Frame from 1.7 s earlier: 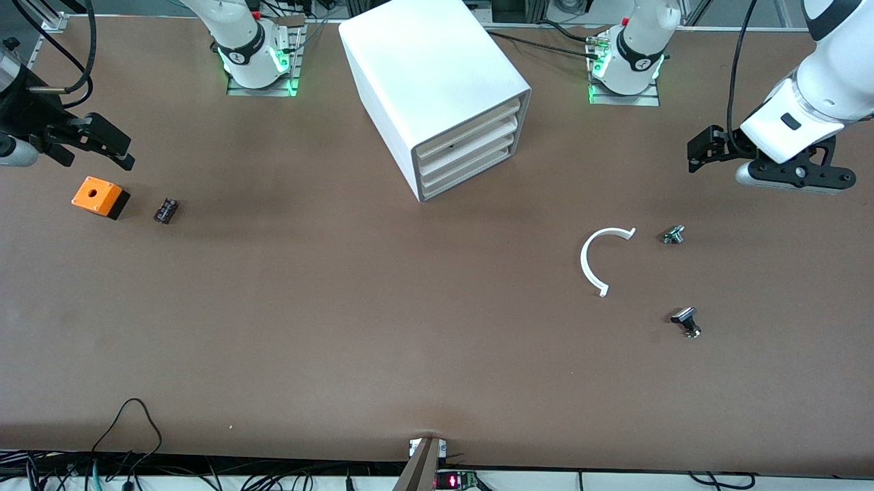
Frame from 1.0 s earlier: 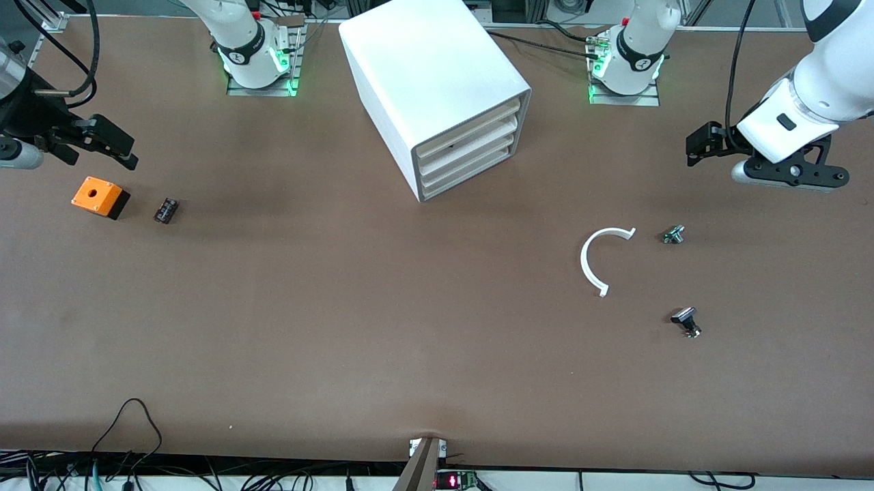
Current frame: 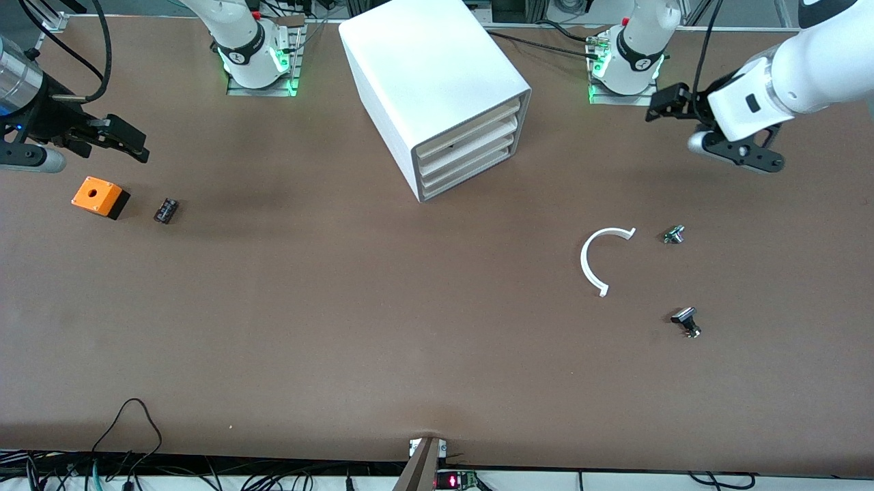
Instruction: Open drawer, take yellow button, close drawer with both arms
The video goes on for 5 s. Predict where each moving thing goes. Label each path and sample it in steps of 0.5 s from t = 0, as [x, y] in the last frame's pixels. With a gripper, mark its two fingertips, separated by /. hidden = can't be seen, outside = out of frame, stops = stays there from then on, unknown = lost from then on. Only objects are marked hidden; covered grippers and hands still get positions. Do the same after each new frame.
white cabinet drawer: [448, 89] [448, 89] [448, 89] [448, 89] [448, 89] [448, 89] [448, 89] [448, 89] [448, 89] [455, 102] [470, 126]
robot's left gripper: [647, 117]/[692, 132] [601, 95]/[633, 118] [566, 114]/[587, 139] [511, 142]/[532, 164] [497, 141]/[507, 159] [496, 138]/[500, 156] [487, 130]/[489, 144] [479, 123]/[481, 136] [468, 121]/[470, 127] [476, 130]/[476, 133] [495, 156]/[496, 160]

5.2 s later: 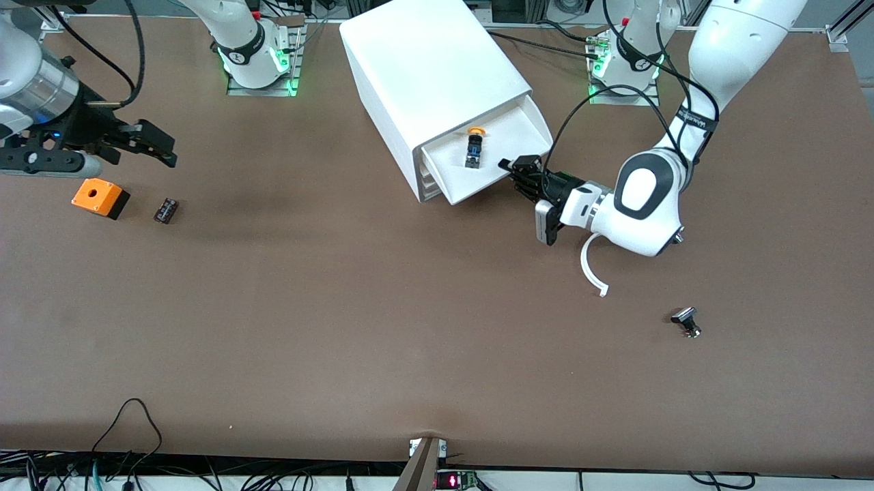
robot's left gripper: [499, 164]/[500, 167] [505, 174]/[507, 185] [517, 173]/[522, 199] [549, 178]/[560, 203] [597, 196]/[626, 220] [621, 211]/[656, 232] [635, 229]/[680, 233] [637, 232]/[681, 234] [629, 231]/[671, 232] [613, 233]/[654, 229] [557, 235]/[595, 221]
robot's right gripper: [121, 160]/[173, 163] [208, 174]/[258, 178] [306, 184]/[356, 184] [383, 186]/[432, 189] [441, 186]/[486, 189] [450, 176]/[492, 183] [462, 168]/[493, 173] [474, 167]/[488, 169] [461, 181]/[477, 184] [375, 226]/[392, 227] [288, 262]/[304, 261]

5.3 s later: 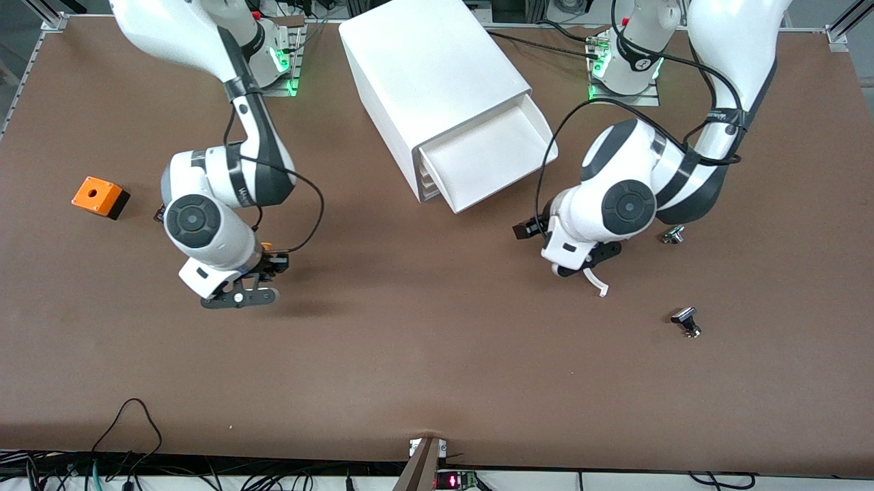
white cabinet drawer: [481, 143] [477, 138] [461, 110] [449, 90] stops
yellow push button: [266, 261] [225, 264] [212, 269] [205, 273] stops
robot's left gripper: [522, 227]/[559, 211] [486, 197]/[522, 178] [468, 171]/[503, 152] [456, 154]/[491, 137] [454, 152]/[490, 135] [462, 162]/[498, 146] [500, 184]/[540, 171] [550, 195]/[596, 190] [612, 196]/[661, 200] [692, 175]/[748, 180] [718, 166]/[775, 168]
robot's right gripper: [255, 273]/[270, 272] [214, 274]/[228, 275] [202, 276]/[215, 277] [189, 282]/[212, 282] [181, 283]/[221, 281] [146, 246]/[192, 244] [92, 213]/[145, 210] [58, 190]/[117, 186] [61, 180]/[119, 179] [37, 128]/[100, 129] [64, 123]/[125, 127]

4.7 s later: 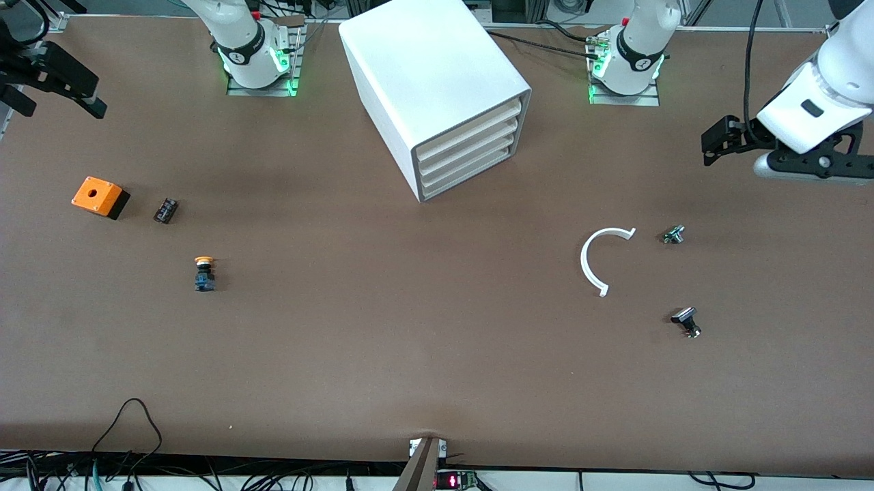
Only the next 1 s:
robot's right gripper: [36, 112]/[101, 115] [71, 130]/[128, 135] [97, 161]/[151, 163]

